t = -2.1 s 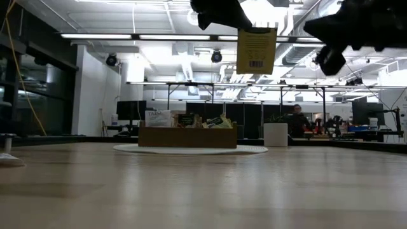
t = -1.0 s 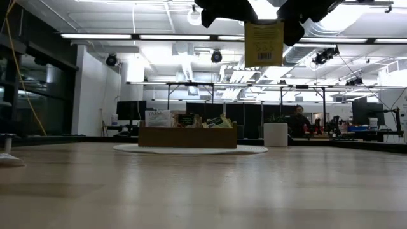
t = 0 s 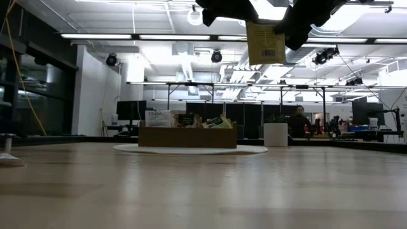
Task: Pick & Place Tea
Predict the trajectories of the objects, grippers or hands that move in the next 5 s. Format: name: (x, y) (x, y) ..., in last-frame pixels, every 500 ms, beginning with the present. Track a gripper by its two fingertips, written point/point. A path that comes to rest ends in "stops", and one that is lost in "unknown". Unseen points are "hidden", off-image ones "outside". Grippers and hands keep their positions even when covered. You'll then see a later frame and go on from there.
yellow tea packet: (266, 43) (265, 44) (248, 53) (220, 89) (218, 104) (218, 115) (218, 124) (219, 129) (221, 131) stops
robot's left gripper: (255, 4)/(255, 4) (251, 12)/(252, 10) (203, 33)/(204, 29) (184, 45)/(181, 44) (158, 63)/(155, 61) (144, 64)/(141, 60) (144, 64)/(141, 60) (144, 64)/(141, 60) (144, 64)/(140, 60) (136, 70)/(131, 67) (132, 73)/(126, 68)
robot's right gripper: (272, 33)/(272, 33) (270, 33)/(270, 33) (256, 43)/(256, 43) (226, 78)/(226, 78) (225, 95)/(225, 95) (219, 113)/(219, 113) (222, 118)/(222, 118) (224, 119)/(224, 119) (224, 118)/(225, 120) (222, 107)/(225, 113) (230, 67)/(233, 73)

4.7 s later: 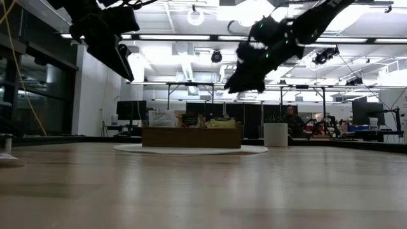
robot's left gripper: (134, 72)/(129, 68) (130, 72)/(124, 67) (120, 76)/(112, 68) (125, 65)/(116, 56) (125, 66)/(117, 58) (123, 68)/(115, 60) (113, 78)/(101, 70) (79, 82)/(58, 66) (38, 108)/outside (32, 138)/outside (21, 165)/outside
robot's right gripper: (223, 92)/(227, 97) (240, 53)/(242, 62) (274, 29)/(273, 40) (288, 22)/(285, 36) (302, 21)/(298, 35) (320, 12)/(315, 26) (317, 45)/(313, 56) (317, 57)/(312, 64) stops

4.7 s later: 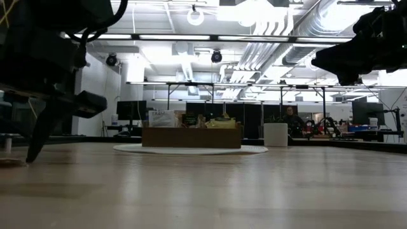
white and orange tea packet: (5, 162) (18, 160) (31, 158) (117, 109) (149, 98) (164, 100) (163, 114) (161, 119) (162, 120) stops
robot's left gripper: (31, 153)/outside (15, 166)/(3, 166) (52, 145)/(52, 145) (121, 81)/(121, 81) (147, 74)/(147, 74) (160, 82)/(160, 82) (163, 92)/(163, 92) (162, 102)/(162, 102) stops

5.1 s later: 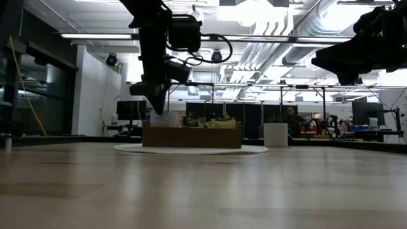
robot's left gripper: (161, 107)/(161, 107) (161, 112)/(161, 112) (173, 98)/(170, 101) (163, 79)/(158, 82) (123, 69)/(118, 70) (40, 88)/(24, 82) outside outside outside outside outside

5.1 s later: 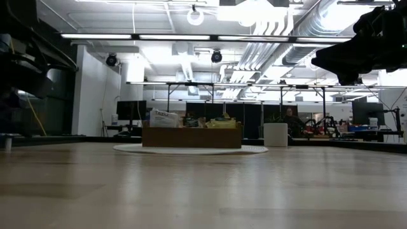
dark patterned tea packet: hidden hidden hidden hidden (11, 130) (54, 94) (128, 71) (185, 81) (201, 103) (199, 118) (195, 125)
robot's left gripper: outside outside outside outside outside (56, 82)/(56, 82) (132, 58)/(132, 58) (192, 60)/(192, 60) (204, 85)/(204, 85) (206, 100)/(206, 100) (198, 110)/(198, 110)

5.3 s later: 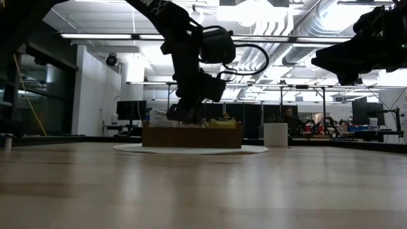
robot's left gripper: (197, 112)/(197, 112) (199, 114)/(198, 116) (203, 103)/(200, 110) (214, 72)/(212, 77) (203, 50)/(203, 50) (158, 42)/(158, 42) (109, 32)/(109, 32) (84, 23)/(84, 23) (85, 38)/(85, 38) (80, 29)/(80, 29) (80, 31)/(80, 31)

